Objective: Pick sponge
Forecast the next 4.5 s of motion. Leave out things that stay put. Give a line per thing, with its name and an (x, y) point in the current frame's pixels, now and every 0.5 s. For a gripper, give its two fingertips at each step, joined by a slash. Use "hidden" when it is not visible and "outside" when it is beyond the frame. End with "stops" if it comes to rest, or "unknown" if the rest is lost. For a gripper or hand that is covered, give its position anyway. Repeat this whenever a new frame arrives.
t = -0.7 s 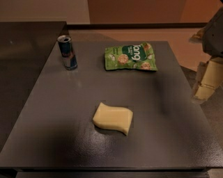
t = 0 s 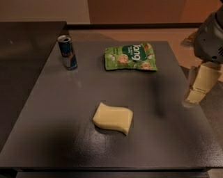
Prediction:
yellow sponge: (113, 119) (113, 119) (113, 119) (113, 119) (113, 119) (113, 119) (113, 119) (114, 114) (121, 92) (127, 73)
robot gripper: (188, 105)/(183, 43) (167, 118)/(161, 57) (145, 131)/(140, 70) (129, 141)/(129, 78) (119, 147)/(120, 87) (116, 145)/(117, 94) (112, 131)/(113, 104) (113, 122)/(113, 104) (121, 99)/(120, 82) (128, 81)/(126, 64)

